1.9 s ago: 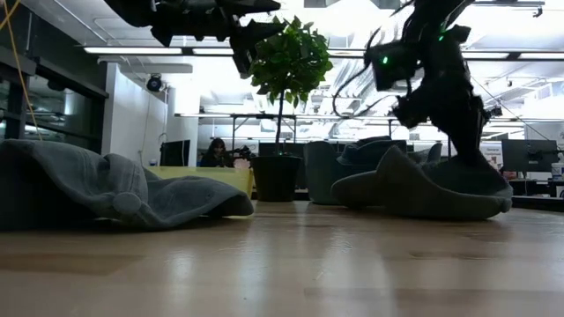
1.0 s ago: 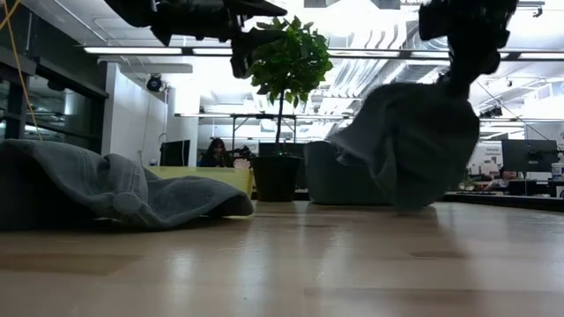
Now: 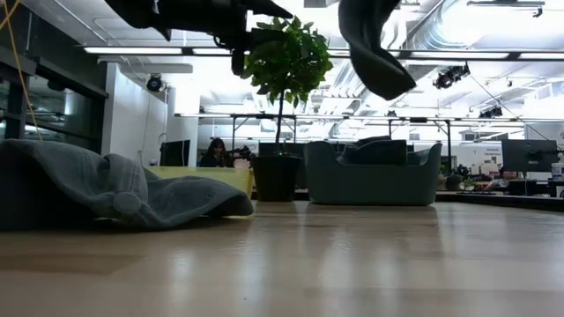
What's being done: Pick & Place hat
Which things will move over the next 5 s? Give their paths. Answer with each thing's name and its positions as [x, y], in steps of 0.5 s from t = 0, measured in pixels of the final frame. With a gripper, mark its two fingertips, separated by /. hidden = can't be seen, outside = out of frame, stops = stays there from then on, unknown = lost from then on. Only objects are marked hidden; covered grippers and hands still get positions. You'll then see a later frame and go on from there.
grey baseball cap: [376, 31] [368, 18] [369, 14] [370, 10] [374, 10] [379, 12] [373, 15] [370, 13] [374, 11] [384, 12] [384, 19]
robot's left gripper: [290, 34]/[292, 17] [302, 13]/outside [333, 8]/outside [352, 8]/outside [353, 1]/outside outside outside [343, 10]/outside [344, 16]/outside [347, 14]/outside [359, 3]/outside
robot's right gripper: [387, 7]/[387, 7] outside outside outside outside outside outside outside outside outside outside

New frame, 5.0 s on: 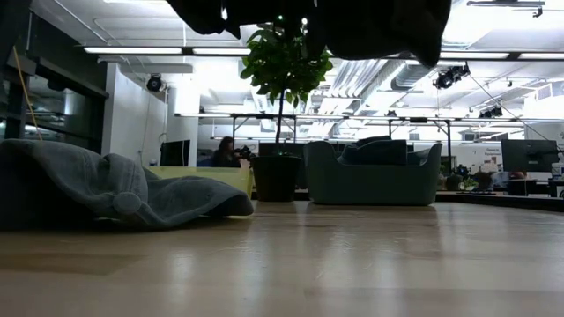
grey baseball cap: [384, 19] [381, 15] [382, 14] [380, 11] [377, 3] [329, 17] [259, 56] [201, 90] [190, 97] [192, 126] [197, 148]
robot's left gripper: [359, 3]/outside outside outside outside outside outside [251, 11]/[252, 10] [190, 44]/[190, 44] [178, 61]/[179, 60] [175, 95]/[175, 95] [179, 129]/[179, 129]

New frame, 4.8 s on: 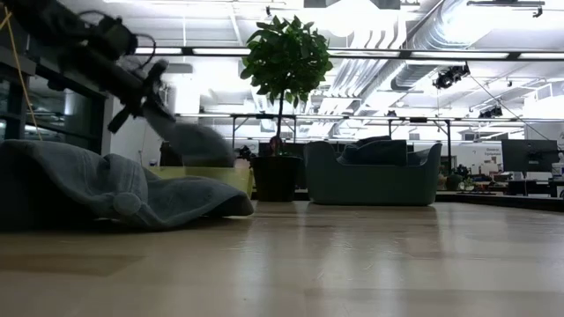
grey baseball cap: [196, 146] [199, 152] [203, 157] [206, 163] [208, 158] [210, 150] [201, 153] [194, 156] [195, 157] [198, 157] [200, 157]
robot's left gripper: [176, 118]/[176, 118] [187, 137]/[187, 137] [194, 149]/[194, 149] [193, 157]/[194, 155] [195, 151]/[195, 151] [193, 131]/[193, 130] [187, 122]/[187, 122] [177, 139]/[177, 138] [176, 139]/[177, 138] [176, 140]/[186, 126] [184, 139]/[196, 121]

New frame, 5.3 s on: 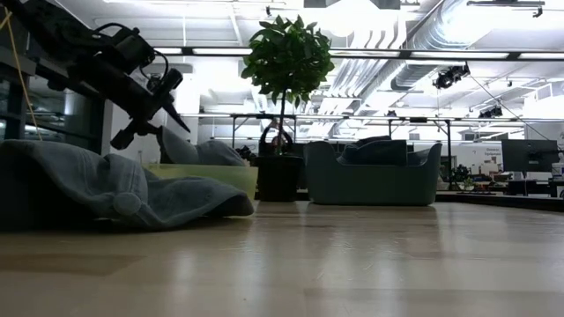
grey baseball cap: [202, 158] [219, 138] [197, 140] [187, 145] [196, 154] [204, 163] [208, 169] [202, 171] [196, 175] stops
robot's left gripper: [183, 142]/[191, 131] [197, 118]/[198, 117] [172, 101]/[173, 100] [164, 115]/[164, 115] [195, 131]/[195, 131] [194, 136]/[194, 136] [199, 153]/[202, 151] [175, 153]/[192, 144] [171, 134]/[179, 130] [179, 136]/[179, 136] [183, 125]/[183, 125]

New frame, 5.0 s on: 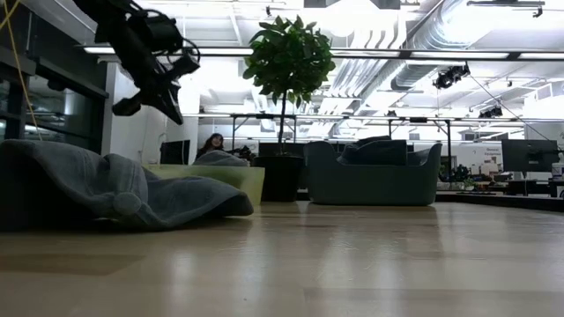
grey baseball cap: [110, 187] [110, 187] [110, 187] [110, 187] [110, 187] [110, 187] [119, 193] [151, 186] [196, 158] [220, 116] [202, 99]
robot's left gripper: [183, 125]/[183, 125] [157, 108]/[157, 108] [111, 138]/[111, 138] [105, 170]/[110, 167] [102, 184]/[119, 167] [105, 202]/[121, 181] [106, 200]/[116, 183] [123, 165]/[124, 164] [181, 97]/[181, 96] [176, 54]/[176, 53] [152, 44]/[153, 43]

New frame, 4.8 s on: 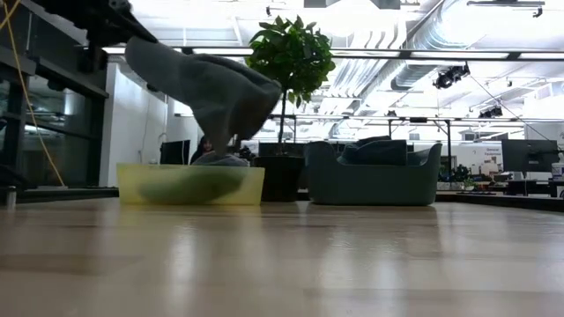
grey baseball cap: [211, 92] [189, 111] [183, 124] [194, 140] [200, 150] [206, 159] stops
robot's left gripper: [158, 46]/[159, 45] [146, 64]/[146, 63] [146, 84]/[146, 83] [161, 104]/[162, 104] [173, 119]/[174, 119] [189, 136]/[189, 136] [174, 152]/[175, 152] [159, 160]/[167, 157] [152, 157]/[180, 146] [166, 147]/[171, 145] [170, 166]/[170, 166]

